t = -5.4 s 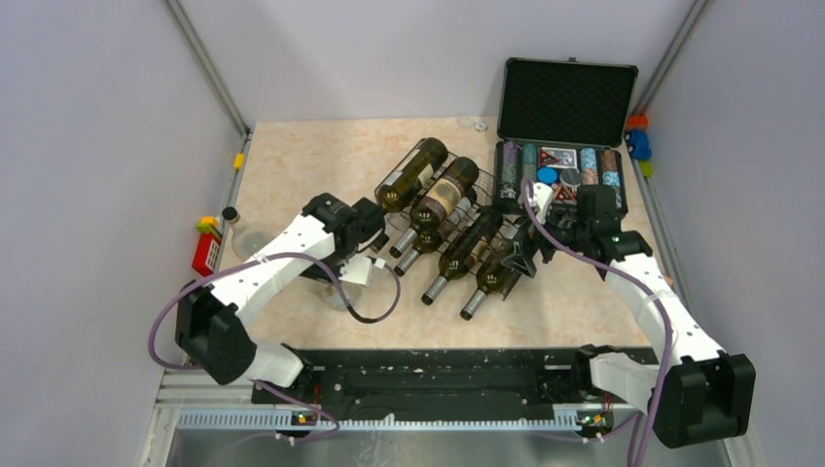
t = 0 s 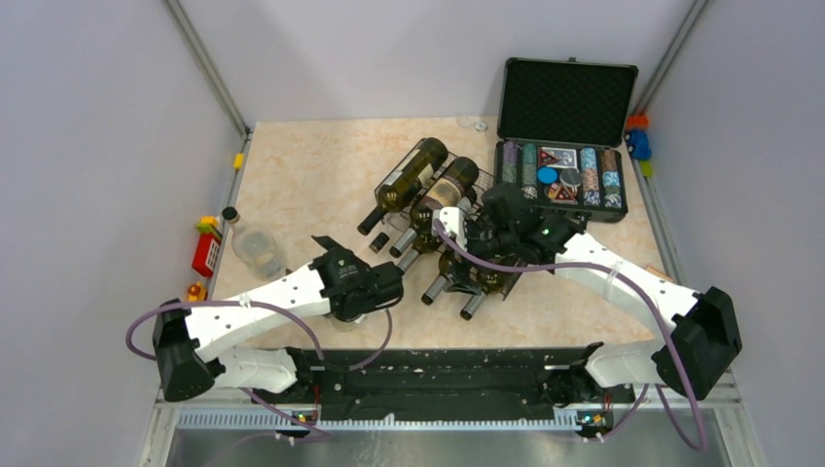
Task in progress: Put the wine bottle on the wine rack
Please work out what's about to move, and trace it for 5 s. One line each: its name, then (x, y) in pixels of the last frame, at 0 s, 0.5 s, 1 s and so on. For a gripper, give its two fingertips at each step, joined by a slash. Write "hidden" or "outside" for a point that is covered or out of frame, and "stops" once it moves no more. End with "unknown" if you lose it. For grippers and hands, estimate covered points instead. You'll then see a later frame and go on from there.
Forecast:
robot's left gripper: (313, 240)/(289, 270) (338, 255)/(311, 283) (336, 264)/(310, 289) (324, 265)/(302, 287) (319, 268)/(306, 281) (322, 267)/(309, 281) (328, 269)/(317, 283) (329, 274)/(320, 289) (331, 276)/(323, 291) (337, 283)/(331, 298) (342, 291)/(338, 306)
robot's right gripper: (445, 288)/(447, 249) (447, 286)/(448, 247) (449, 289)/(451, 251) (449, 289)/(451, 251) (449, 289)/(451, 251) (450, 290)/(451, 252) (450, 291)/(452, 253) (451, 292)/(453, 254) (451, 291)/(453, 254) (450, 292)/(451, 254) (429, 298)/(424, 261)

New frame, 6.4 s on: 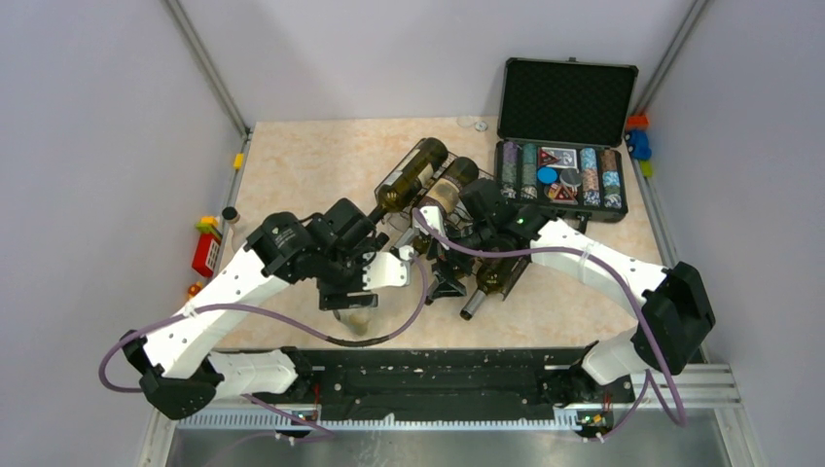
clear glass bottle: (352, 311) (354, 310) (370, 311) (388, 306) (394, 302) (393, 301) hidden hidden hidden (392, 299) (390, 293)
robot's left gripper: (346, 269)/(346, 303) (350, 287)/(350, 301) (363, 286)/(364, 300) (381, 276)/(383, 289) (391, 256)/(395, 297) (328, 176)/(361, 200) (286, 167)/(320, 166) stops
robot's right gripper: (429, 296)/(427, 260) (431, 298)/(429, 262) (428, 292)/(425, 256) (425, 279)/(422, 241) (440, 269)/(442, 229) (435, 271)/(420, 223) (419, 304)/(381, 277) (401, 300)/(362, 286) (403, 288)/(372, 278) (412, 274)/(383, 266) (409, 263)/(382, 256)

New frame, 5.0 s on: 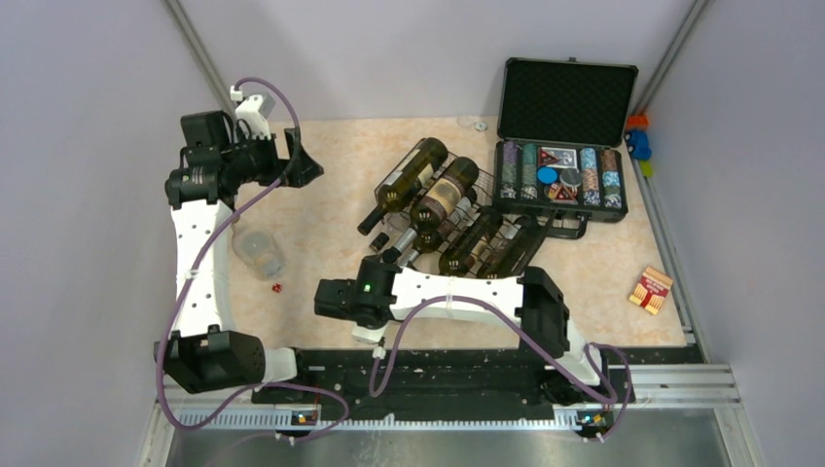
clear glass bottle: (389, 293) (382, 292) (375, 291) (368, 290) (434, 220) (484, 198) (508, 204) (510, 209) (506, 210) stops
robot's left gripper: (290, 167)/(321, 169) (290, 167)/(321, 170) (292, 168)/(323, 170) (293, 169)/(323, 170) (296, 169)/(325, 170) (311, 169)/(339, 173) (335, 175)/(363, 186) (388, 191)/(409, 216) (471, 200)/(478, 239) (500, 199)/(500, 240) (501, 202)/(501, 241)
robot's right gripper: (408, 262)/(382, 255) (405, 260)/(388, 255) (400, 263)/(383, 257) (409, 257)/(396, 244) (488, 204)/(490, 186) (536, 231)/(545, 218) (540, 222)/(552, 213) (537, 218)/(548, 210) (529, 219)/(539, 211) (522, 227)/(531, 219) (522, 230)/(531, 221)

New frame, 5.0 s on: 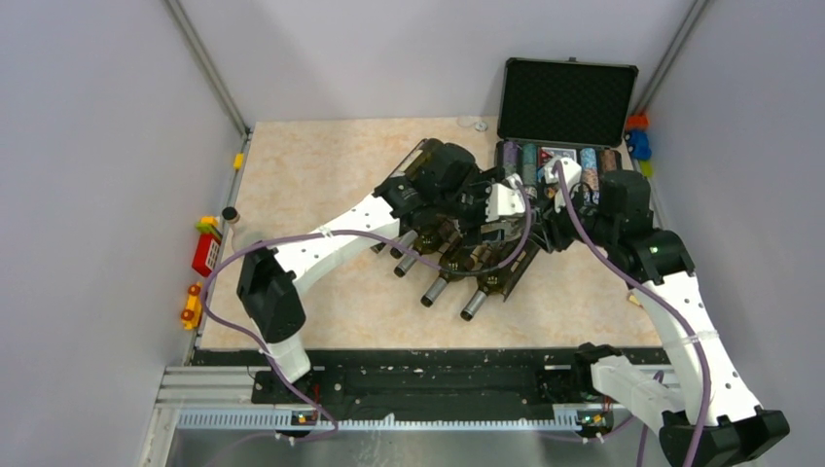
clear glass bottle: (501, 213) (499, 212) (494, 208) (492, 203) (489, 198) (487, 194) (487, 194) (487, 194) (485, 195) (477, 201) (481, 201)
robot's left gripper: (501, 202)/(501, 241) (495, 199)/(501, 237) (489, 195)/(500, 231) (487, 192)/(500, 226) (480, 191)/(496, 219) (495, 210)/(495, 210) (493, 214)/(493, 214) (490, 215)/(490, 215) (477, 205)/(482, 216) (439, 176)/(449, 190) (409, 161)/(422, 172)
robot's right gripper: (522, 230)/(531, 220) (511, 231)/(531, 208) (506, 205)/(524, 188) (494, 189)/(513, 170) (491, 184)/(510, 168) (490, 183)/(505, 172) (488, 185)/(507, 170) (480, 175)/(490, 165) (481, 171)/(490, 161) (463, 181)/(470, 167) (453, 191)/(459, 176)

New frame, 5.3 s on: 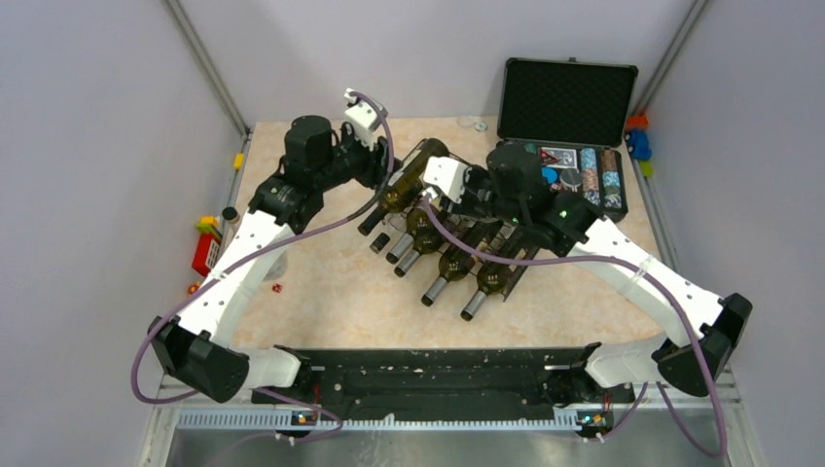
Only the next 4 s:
robot's left gripper: (389, 153)/(403, 163) (380, 151)/(395, 160) (377, 151)/(391, 160) (375, 154)/(390, 164) (368, 157)/(383, 167) (366, 159)/(382, 169) (361, 159)/(377, 170) (353, 160)/(372, 172) (272, 163)/(312, 171)
robot's right gripper: (452, 192)/(457, 177) (442, 195)/(445, 180) (445, 211)/(445, 198) (444, 230)/(442, 218) (443, 241)/(439, 231) (445, 242)/(440, 233) (447, 246)/(441, 233) (453, 256)/(439, 229) (452, 271)/(450, 232)

